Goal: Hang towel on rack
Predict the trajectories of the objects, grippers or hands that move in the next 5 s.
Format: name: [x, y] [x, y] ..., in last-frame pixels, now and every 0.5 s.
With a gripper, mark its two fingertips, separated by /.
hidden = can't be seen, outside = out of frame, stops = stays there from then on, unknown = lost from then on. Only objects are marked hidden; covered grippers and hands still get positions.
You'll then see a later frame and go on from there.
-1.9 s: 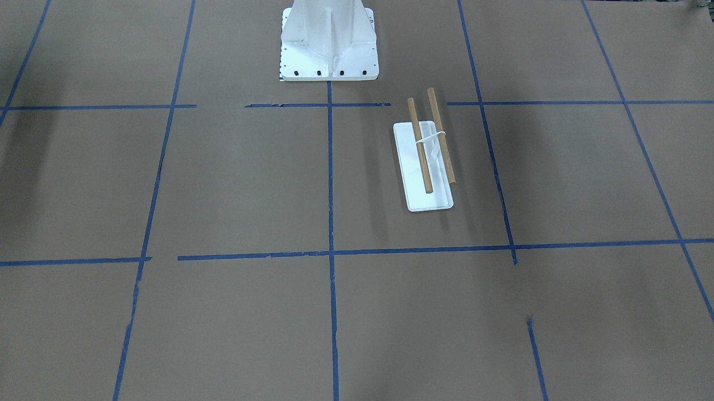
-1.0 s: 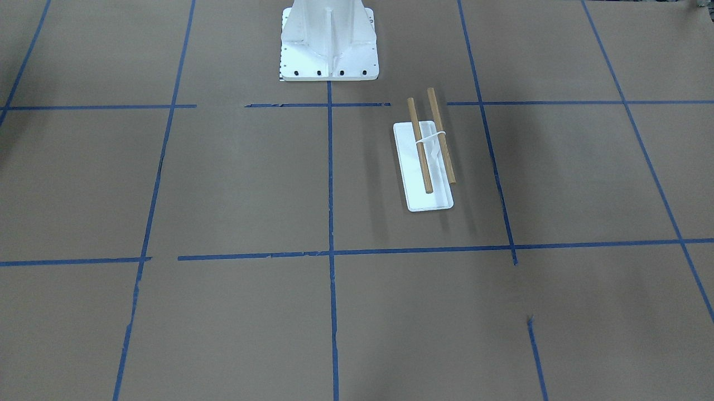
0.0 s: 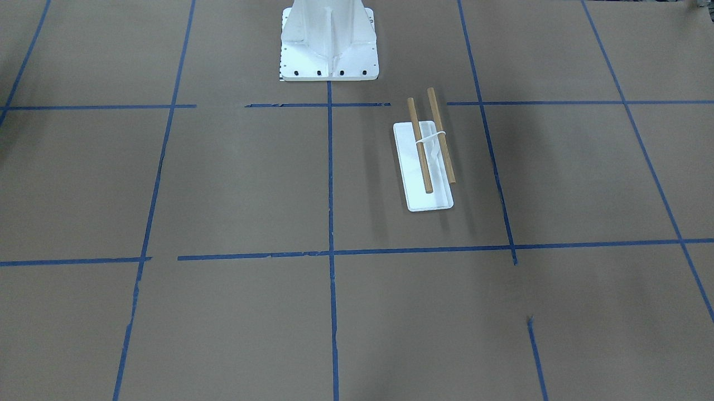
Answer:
purple towel: hidden hidden hidden hidden hidden [23, 281] [119, 256] [215, 231] [250, 204] [277, 177] [300, 155]
robot's left gripper: outside outside outside outside outside outside outside [680, 214]/[639, 204] [532, 197]/[502, 193] [449, 169]/[423, 175] [385, 156]/[362, 167]
robot's right gripper: outside outside outside outside outside outside [75, 253]/[70, 255] [198, 208]/[194, 210] [262, 157]/[257, 160] [285, 133]/[281, 136] [296, 125]/[292, 128]

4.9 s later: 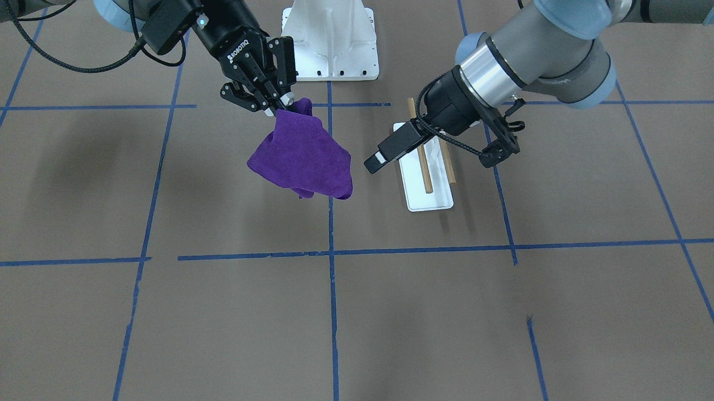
purple towel: [300, 155] [301, 153] [302, 151] [307, 154] [317, 161] [319, 164] [318, 154] [318, 141] [320, 127] [357, 106] [399, 94]
robot's left gripper: [395, 158]/[371, 169] [352, 155]/[330, 170] [341, 160]/[321, 176] [325, 165]/[323, 167] [321, 158]/[320, 158] [321, 156]/[321, 156] [321, 148]/[321, 148] [311, 137]/[310, 137] [322, 106]/[321, 106] [354, 88]/[354, 88] [410, 83]/[410, 83]
robot's right gripper: [296, 125]/[291, 128] [301, 122]/[297, 125] [303, 120]/[298, 123] [300, 118]/[296, 121] [301, 96]/[277, 116] [244, 84]/[206, 110] [113, 113]/[69, 131] [14, 143]/outside outside outside outside

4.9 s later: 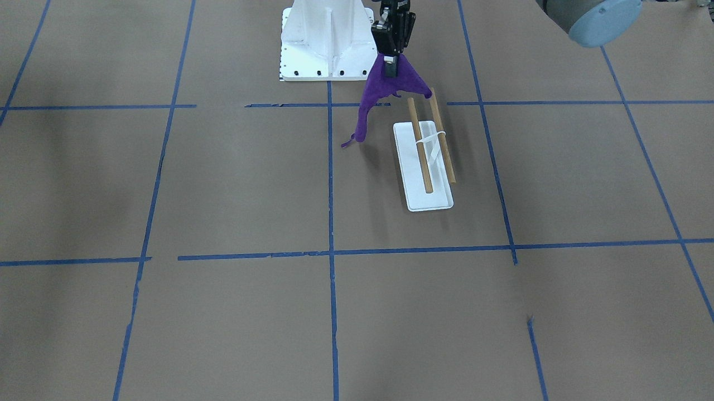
purple towel: [389, 89] [429, 119] [442, 146] [436, 154] [428, 156] stops
robot's left gripper: [400, 80]/[400, 80] [467, 108]/[466, 108] [486, 143]/[486, 144] [496, 162]/[495, 163] [513, 151]/[498, 169] [545, 148]/[513, 172] [600, 168]/[555, 186] [668, 197]/[615, 205] outside outside outside

